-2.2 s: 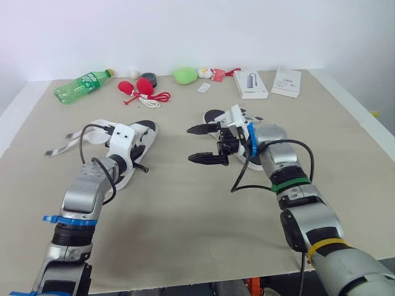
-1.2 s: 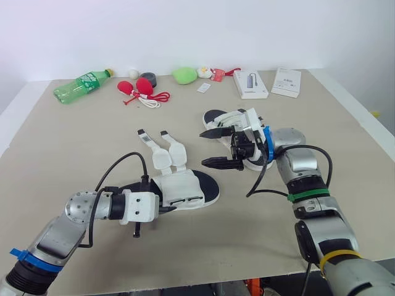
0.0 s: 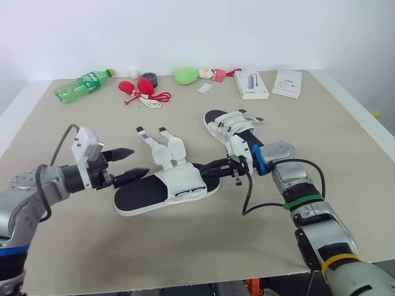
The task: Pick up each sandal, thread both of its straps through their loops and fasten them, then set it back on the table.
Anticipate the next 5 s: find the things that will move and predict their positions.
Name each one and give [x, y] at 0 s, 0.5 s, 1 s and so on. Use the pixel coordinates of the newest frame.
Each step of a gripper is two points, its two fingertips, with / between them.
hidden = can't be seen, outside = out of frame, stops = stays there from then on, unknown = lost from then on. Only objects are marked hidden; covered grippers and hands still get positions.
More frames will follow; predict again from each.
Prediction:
left gripper: [149, 170]/[135, 151] [148, 157]/[133, 153] [160, 140]/[149, 143] [166, 129]/[154, 135] [176, 131]/[168, 134] [185, 133]/[183, 134] [180, 172]/[182, 166] [172, 190]/[182, 166] [164, 194]/[160, 170] [176, 201]/[172, 187] [187, 208]/[183, 204]
right gripper: [199, 174]/[199, 170] [199, 179]/[199, 176] [199, 179]/[199, 176] [199, 178]/[199, 176] [200, 180]/[200, 177] [201, 181]/[201, 178] [201, 181]/[201, 178] [200, 180]/[200, 177] stops

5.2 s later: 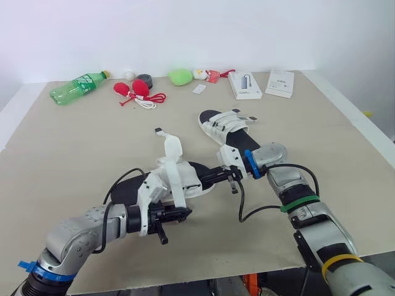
left gripper: [192, 211]/[188, 210] [180, 188]/[177, 190] [178, 172]/[173, 175] [185, 179]/[180, 182] [186, 182]/[181, 184] [188, 185]/[183, 186] [180, 171]/[175, 173] [183, 176]/[179, 178] [181, 179]/[174, 171] [179, 205]/[173, 190] [181, 232]/[176, 218]

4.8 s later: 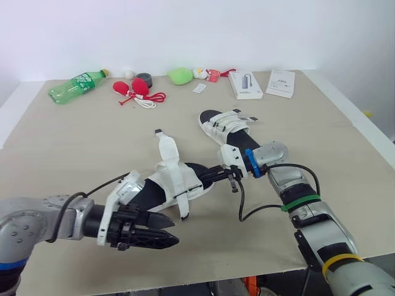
white sandal with black insole: [162, 190] [162, 189] [164, 180] stops
left gripper: [179, 240]/[175, 224] [185, 220]/[177, 207] [186, 212]/[178, 200] [183, 215]/[180, 214] [183, 242]/[180, 239] [167, 252]/[166, 232] [151, 214]/[155, 186] [172, 227]/[185, 208] [185, 221]/[190, 217] [189, 195]/[189, 193] [182, 172]/[179, 171]

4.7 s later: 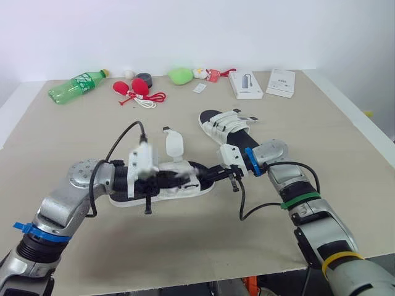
white sandal with black insole: [162, 182] [162, 180] [163, 177] stops
left gripper: [189, 179]/[187, 178] [176, 166]/[173, 167] [170, 154]/[167, 157] [174, 148]/[170, 152] [176, 148]/[172, 151] [178, 147]/[174, 150] [178, 149]/[172, 148] [173, 133]/[162, 127] [173, 146]/[168, 146] [170, 149]/[167, 150] [175, 143]/[170, 144]

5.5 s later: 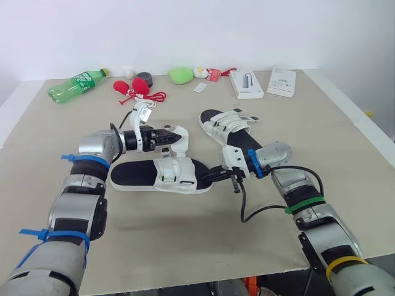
left gripper: [181, 136]/[175, 136] [191, 125]/[182, 129] [192, 117]/[186, 120] [190, 116]/[186, 119] [189, 136]/[190, 131] [188, 160]/[195, 144] [182, 179]/[191, 155] [172, 197]/[174, 170] [175, 229]/[169, 209] [188, 218]/[183, 209] [196, 201]/[192, 200]

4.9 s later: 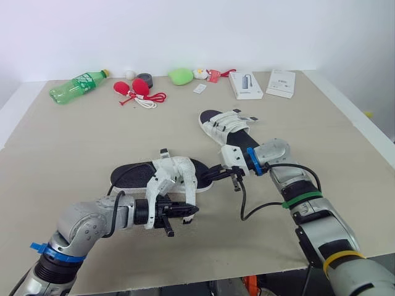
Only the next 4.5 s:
left gripper: [199, 209]/[194, 208] [186, 167]/[182, 169] [195, 163]/[190, 166] [199, 164]/[194, 167] [198, 165]/[192, 166] [198, 163]/[192, 161] [198, 161]/[191, 156] [198, 160]/[191, 153] [200, 160]/[195, 160] [198, 179]/[193, 178]

